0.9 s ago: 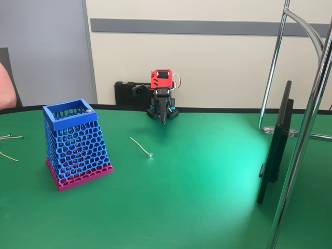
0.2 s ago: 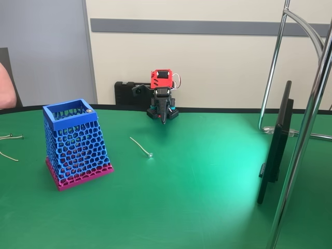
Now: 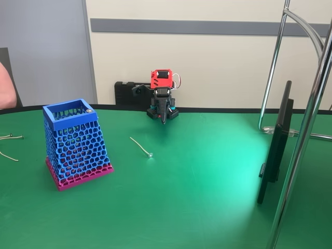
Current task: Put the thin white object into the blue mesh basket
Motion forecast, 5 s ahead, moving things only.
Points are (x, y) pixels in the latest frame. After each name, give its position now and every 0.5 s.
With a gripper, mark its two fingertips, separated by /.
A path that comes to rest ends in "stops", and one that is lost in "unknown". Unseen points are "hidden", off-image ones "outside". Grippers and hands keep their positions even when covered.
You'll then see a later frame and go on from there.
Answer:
gripper: (163, 125)/(163, 125) (163, 125)/(163, 125) (163, 127)/(163, 127) (162, 126)/(162, 126) (162, 128)/(162, 128) (156, 136)/(154, 137) (151, 143)/(145, 145) (150, 148)/(145, 150) (150, 152)/(145, 153) (151, 154)/(146, 156) (151, 155)/(148, 156)

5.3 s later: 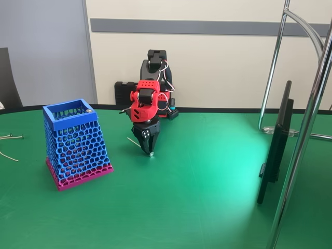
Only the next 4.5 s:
thin white cord with metal cap: (141, 147) (138, 116) (134, 85) (109, 84) (78, 90) (78, 107) (79, 112) stops
gripper: (150, 154)/(149, 155) (155, 144)/(155, 144) (148, 88)/(148, 87) (103, 61)/(102, 60) (74, 82)/(73, 81) (60, 87)/(52, 80) (90, 77)/(84, 68) (139, 92)/(138, 89) (156, 114)/(156, 114) (159, 122)/(159, 122)

